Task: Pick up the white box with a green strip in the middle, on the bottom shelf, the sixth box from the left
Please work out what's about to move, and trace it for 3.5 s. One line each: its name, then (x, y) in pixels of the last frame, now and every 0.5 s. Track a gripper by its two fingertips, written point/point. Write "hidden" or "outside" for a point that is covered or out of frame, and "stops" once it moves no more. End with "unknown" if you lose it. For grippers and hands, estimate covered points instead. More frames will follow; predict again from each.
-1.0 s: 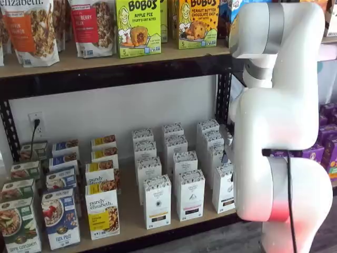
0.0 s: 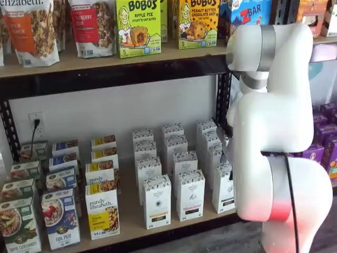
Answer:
white box with green strip: (226, 189) (226, 189) (226, 189) (226, 189) (226, 189) (226, 192) (226, 195) (227, 196)
robot gripper: (230, 181)/(246, 178) (229, 183)/(245, 180) (230, 186)/(244, 182) (230, 186)/(240, 182) (229, 186)/(240, 183) (229, 188)/(240, 185) (229, 192)/(241, 189) (230, 192)/(241, 189)

